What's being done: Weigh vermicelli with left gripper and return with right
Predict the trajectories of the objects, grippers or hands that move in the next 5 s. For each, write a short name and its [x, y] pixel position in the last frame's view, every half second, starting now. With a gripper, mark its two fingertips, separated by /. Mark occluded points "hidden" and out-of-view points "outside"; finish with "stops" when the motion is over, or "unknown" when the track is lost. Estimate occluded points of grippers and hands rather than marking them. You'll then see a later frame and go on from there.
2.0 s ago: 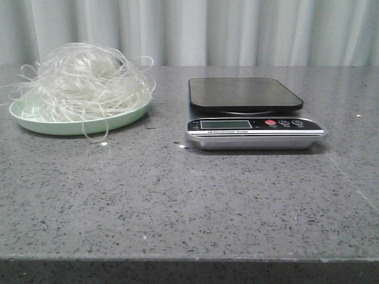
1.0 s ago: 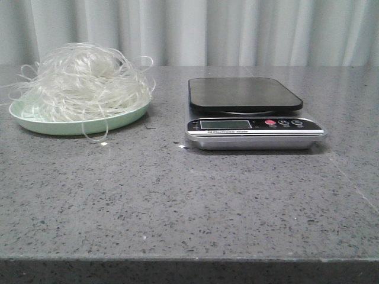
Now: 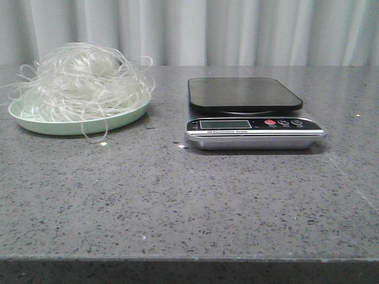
white vermicelli bundle: [86, 85] [86, 85] [86, 85] [86, 85] [86, 89] [87, 89] [87, 79] [131, 20] [228, 5] [236, 58] [232, 62]
left gripper: outside outside outside [37, 35]/[78, 31] [45, 69]/[92, 71] [68, 81]/[87, 83] [71, 45]/[85, 46] outside outside [230, 5]/[246, 4] [221, 26]/[241, 26]

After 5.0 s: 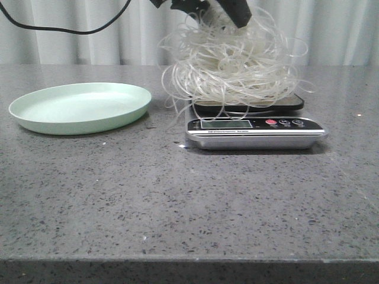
left gripper: [223, 27]/[242, 26] [181, 19]/[221, 13] outside outside outside outside outside outside outside outside outside

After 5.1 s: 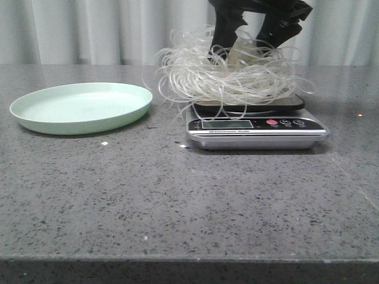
white vermicelli bundle: [229, 70] [229, 68] [220, 44] [173, 15] [86, 61] [79, 80] stops
right gripper: [214, 63]/[256, 59] [225, 60]/[239, 58] outside outside [83, 3]/[101, 4] [71, 58]/[95, 56] [60, 52]/[103, 56] [96, 0]/[142, 8] outside outside outside

